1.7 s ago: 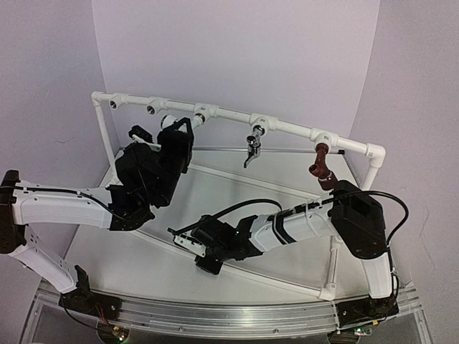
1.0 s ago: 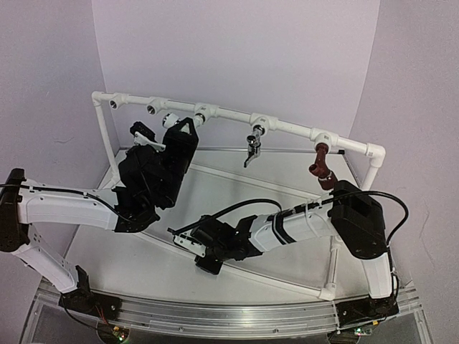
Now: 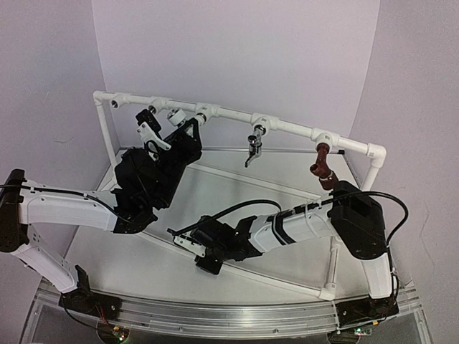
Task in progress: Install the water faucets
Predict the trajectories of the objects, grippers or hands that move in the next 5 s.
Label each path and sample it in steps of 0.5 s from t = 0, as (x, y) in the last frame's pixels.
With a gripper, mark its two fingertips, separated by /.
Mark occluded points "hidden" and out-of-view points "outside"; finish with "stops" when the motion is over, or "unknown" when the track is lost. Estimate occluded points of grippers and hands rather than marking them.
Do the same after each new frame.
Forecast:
white faucet with chrome knob: (185, 126) (189, 125) (192, 124) (195, 125) (197, 127) (198, 129) (199, 132) (199, 137) (195, 138) (170, 133) (174, 154)
white pipe frame with mounted faucets: (240, 186) (241, 186) (242, 186) (242, 186) (242, 186) (241, 186) (241, 186) (239, 186) (237, 187) (240, 183) (241, 172)
left gripper: (196, 119)/(188, 126) (201, 119)/(191, 124) (204, 119)/(194, 122) (205, 123)/(194, 121) (205, 126)/(194, 121) (203, 129)/(194, 121) (201, 133)/(194, 122) (200, 137)/(194, 127) (198, 139)/(192, 130) (182, 135)/(176, 131) (183, 154)/(179, 151)
right gripper: (196, 263)/(202, 255) (197, 263)/(202, 255) (197, 263)/(202, 255) (197, 263)/(202, 255) (197, 263)/(202, 255) (197, 263)/(202, 255) (197, 263)/(202, 255) (196, 264)/(201, 256) (195, 264)/(200, 256) (208, 262)/(213, 254) (233, 250)/(236, 242)

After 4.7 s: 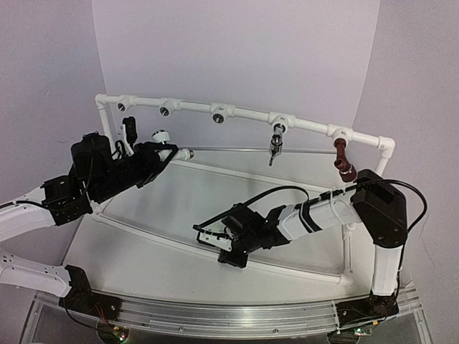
white faucet with chrome knob: (169, 149) (179, 159) (201, 177) (205, 185) (206, 184) (216, 193) (225, 222) (216, 226) (203, 198) (189, 161) (184, 155)
white pipe frame with mounted faucets: (242, 179) (240, 166) stops
left gripper: (178, 148)/(173, 145) (187, 160)/(184, 156) (209, 182)/(207, 178) (212, 191)/(210, 186) (210, 188)/(209, 183) (206, 189)/(208, 179) (203, 193)/(213, 175) (207, 212)/(220, 189) (195, 190)/(206, 171) (179, 157)/(186, 144) (176, 144)/(179, 139)
right gripper: (219, 261)/(223, 252) (245, 241)/(248, 234) (220, 221)/(225, 214) (205, 180)/(210, 175) (190, 167)/(196, 162) (200, 185)/(203, 178) (214, 232)/(208, 214) (206, 240)/(199, 220) (202, 225)/(207, 203) (200, 206)/(219, 181) (192, 177)/(205, 173)

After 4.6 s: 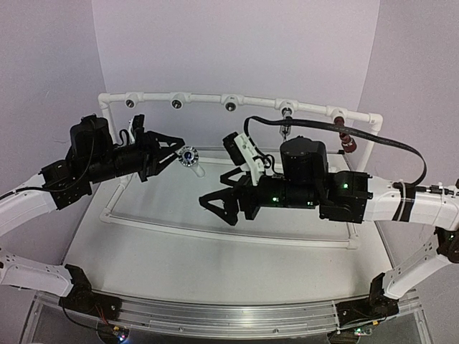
white faucet with chrome knob: (189, 158) (183, 155) (178, 152) (178, 147) (178, 144) (179, 153) (191, 164) (237, 166) (250, 158) (241, 147) (237, 140)
left gripper: (178, 154)/(185, 143) (175, 142)/(177, 138) (172, 130)/(170, 132) (172, 123)/(169, 128) (173, 119)/(170, 124) (171, 121)/(173, 127) (165, 119)/(168, 129) (155, 96)/(142, 122) (164, 87)/(154, 116) (173, 85)/(167, 113) (171, 91)/(165, 109)
right gripper: (199, 200)/(219, 178) (191, 171)/(202, 171) (182, 143)/(184, 165) (177, 131)/(181, 160) (180, 128)/(182, 149) (179, 137)/(179, 152) (186, 150)/(187, 157) (227, 160)/(233, 156) (241, 156)/(248, 149) (232, 146)/(238, 138) (229, 140)/(233, 130)

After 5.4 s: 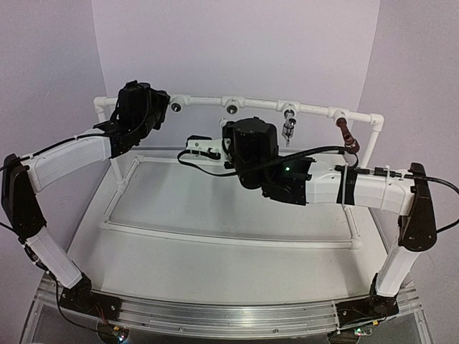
white faucet with chrome knob: (234, 135) (249, 136) (254, 154) (263, 214) (268, 231) (260, 233) (257, 230) (251, 191) (254, 180) (267, 168) (261, 169)
left gripper: (169, 95)/(164, 107) (172, 101)/(166, 111) (165, 98)/(162, 112) (159, 83)/(157, 81) (207, 110)/(205, 105) (199, 111)/(198, 104) (189, 108)/(192, 99) (194, 100)/(194, 94) (167, 112)/(165, 106) (184, 201)/(174, 187) (206, 238)/(199, 229)
right gripper: (227, 135)/(229, 125) (242, 135)/(244, 125) (248, 153)/(251, 143) (254, 218)/(260, 210) (256, 233)/(263, 225) (249, 236)/(255, 228) (245, 232)/(252, 224) (238, 193)/(245, 184) (241, 181)/(248, 172) (256, 167)/(263, 159) (250, 168)/(257, 159)

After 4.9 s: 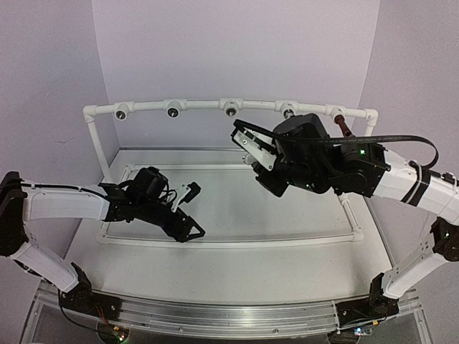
white faucet with chrome knob: (263, 168) (253, 173) (255, 167) (257, 159) (259, 141) (259, 129) (258, 128) (258, 127) stops
left gripper: (204, 234)/(197, 226) (214, 252)/(208, 240) (226, 252)/(220, 242) (235, 252)/(230, 244) (236, 252)/(231, 244) (237, 251)/(232, 244) stops
right gripper: (252, 167)/(260, 158) (242, 172)/(249, 163) (244, 166)/(250, 157) (247, 158)/(252, 148) (251, 140)/(256, 130) (252, 128)/(257, 118) (251, 127)/(256, 117) (250, 125)/(256, 115) (252, 125)/(257, 115) stops

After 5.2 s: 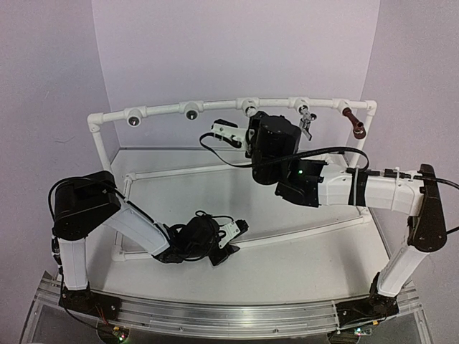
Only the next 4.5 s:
right gripper: (252, 122)/(259, 113) (250, 121)/(257, 112) (249, 120)/(256, 111) (248, 119)/(256, 111) (247, 118)/(256, 110) stops

